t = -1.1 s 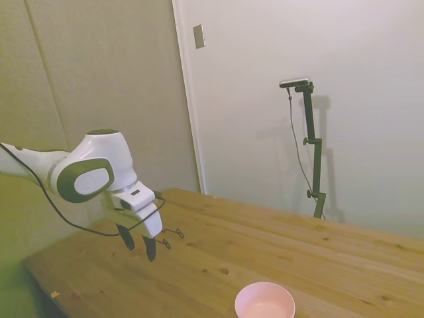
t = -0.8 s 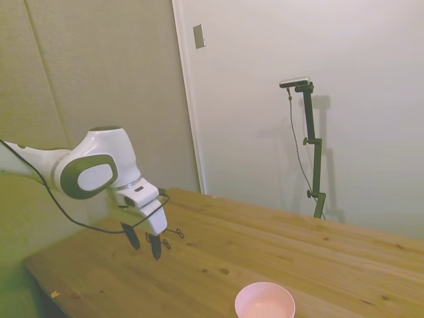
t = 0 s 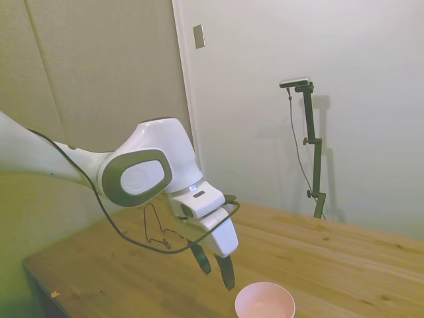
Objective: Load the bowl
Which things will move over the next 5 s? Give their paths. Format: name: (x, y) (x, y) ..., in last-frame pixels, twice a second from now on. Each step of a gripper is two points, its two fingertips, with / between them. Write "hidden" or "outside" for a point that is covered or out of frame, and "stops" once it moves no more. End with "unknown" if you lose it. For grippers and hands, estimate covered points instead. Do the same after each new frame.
pink bowl: (265, 307) (265, 307) (265, 307) (265, 307) (265, 308) (266, 307) (259, 290) (223, 236) (184, 208) (170, 206) (164, 212)
gripper: (232, 285)/(211, 270) (257, 295)/(234, 280) (259, 300)/(237, 285) (263, 307)/(241, 290) (260, 308)/(245, 297) (255, 303)/(250, 299) (246, 284)/(246, 284) (210, 224)/(210, 224) (170, 202)/(170, 202) (152, 193)/(152, 193) (154, 197)/(154, 197)

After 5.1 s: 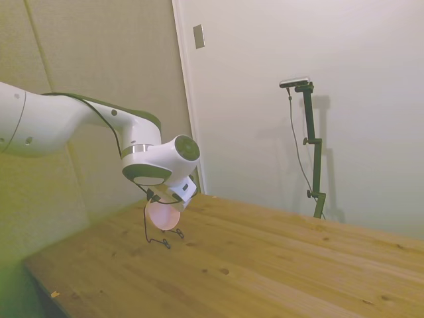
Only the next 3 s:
pink bowl: (163, 213) (162, 214) (161, 217) (160, 221) stops
gripper: (154, 199)/(154, 199) (152, 199)/(152, 199) (153, 203)/(153, 203) (153, 207)/(153, 207) (154, 209)/(154, 209) (154, 210)/(153, 210) (157, 204)/(150, 197)

